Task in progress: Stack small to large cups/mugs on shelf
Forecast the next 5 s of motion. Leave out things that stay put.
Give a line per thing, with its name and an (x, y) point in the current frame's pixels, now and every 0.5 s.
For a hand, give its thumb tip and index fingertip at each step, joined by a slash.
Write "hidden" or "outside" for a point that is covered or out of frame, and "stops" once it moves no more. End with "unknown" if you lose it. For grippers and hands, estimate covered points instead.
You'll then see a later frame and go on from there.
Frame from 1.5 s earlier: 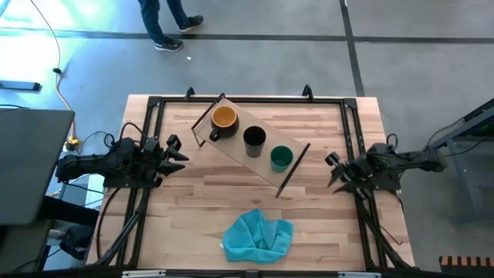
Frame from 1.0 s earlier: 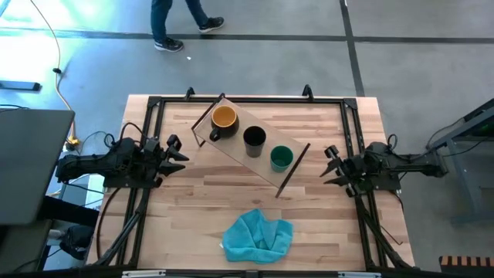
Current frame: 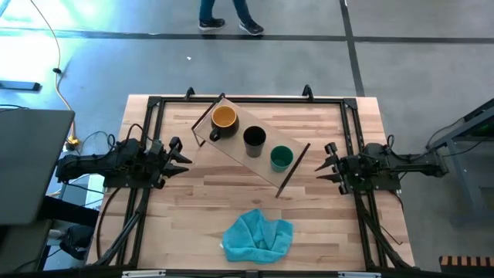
hand on the left: outside outside outside outside outside outside (434, 2)/(433, 7) (422, 24)/(420, 31) (464, 76)/(460, 85) outside outside
hand on the right: outside outside outside outside outside outside (438, 4)/(434, 11) (451, 29)/(446, 36) outside outside outside

